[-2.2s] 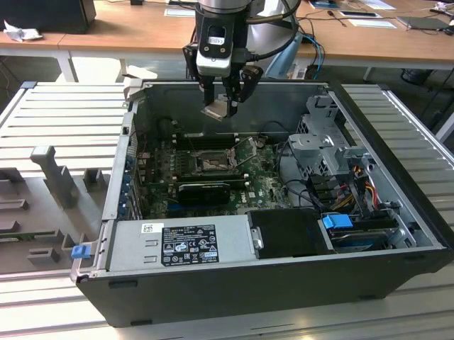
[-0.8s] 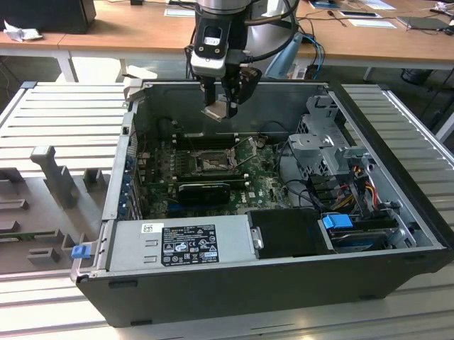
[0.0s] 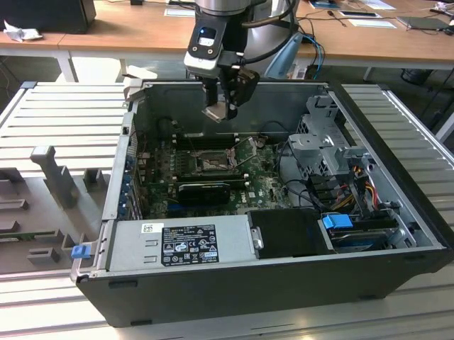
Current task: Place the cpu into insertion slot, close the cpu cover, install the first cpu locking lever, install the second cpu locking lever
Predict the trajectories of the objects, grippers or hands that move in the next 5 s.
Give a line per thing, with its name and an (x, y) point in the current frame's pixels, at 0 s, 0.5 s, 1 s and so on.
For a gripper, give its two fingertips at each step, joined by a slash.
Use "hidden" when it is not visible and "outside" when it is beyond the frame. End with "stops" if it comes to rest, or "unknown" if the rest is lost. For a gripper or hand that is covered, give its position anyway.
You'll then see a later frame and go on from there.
silver CPU chip: (219, 111) (218, 113) (218, 115) (218, 117) (218, 119) (218, 121) (219, 122) (219, 123) (219, 126) (219, 130) (219, 134)
gripper: (230, 128)/(213, 116) (230, 129)/(214, 116) (229, 131)/(216, 117) (229, 133)/(216, 119) (228, 137)/(216, 123) (228, 138)/(217, 123) (227, 139)/(218, 124) (226, 142)/(220, 126) (225, 143)/(222, 127) (224, 146)/(222, 130) (224, 150)/(221, 135)

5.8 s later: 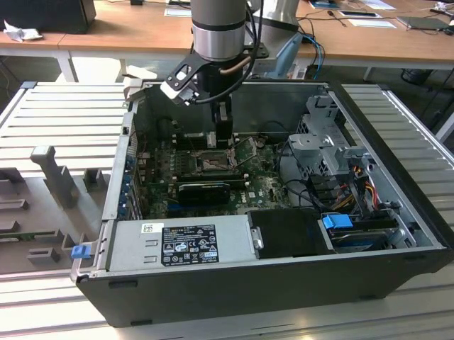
silver CPU chip: (219, 140) (218, 144) (218, 148) (218, 152) (217, 154) (216, 156) (215, 158) stops
gripper: (223, 158)/(220, 142) (222, 163)/(219, 147) (221, 166)/(219, 151) (221, 171)/(218, 156) (220, 173)/(218, 158) (218, 175)/(216, 160) (217, 177)/(215, 161) stops

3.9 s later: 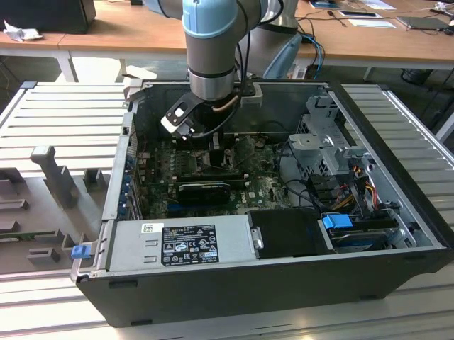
gripper: (217, 178)/(215, 163) (217, 178)/(214, 163) (217, 179)/(214, 162) (217, 178)/(214, 161) (217, 175)/(215, 160) (216, 169)/(215, 163) (216, 165)/(216, 165) (216, 164)/(216, 164) (217, 164)/(216, 163) (220, 163)/(220, 163) (220, 161)/(220, 161)

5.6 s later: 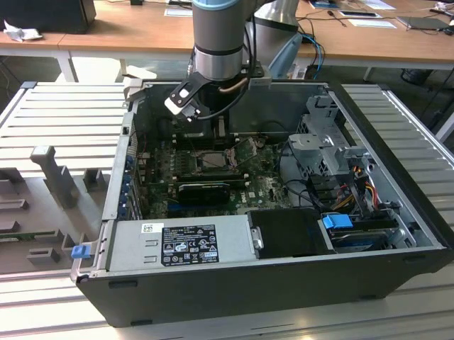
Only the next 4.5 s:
gripper: (220, 158)/(220, 158) (220, 157)/(220, 157) (222, 157)/(222, 157) (223, 157)/(223, 156) (223, 155)/(223, 155) (224, 155)/(224, 154) (226, 154)/(226, 154) (227, 154)/(227, 154) (228, 150)/(228, 150) (228, 148)/(228, 147)

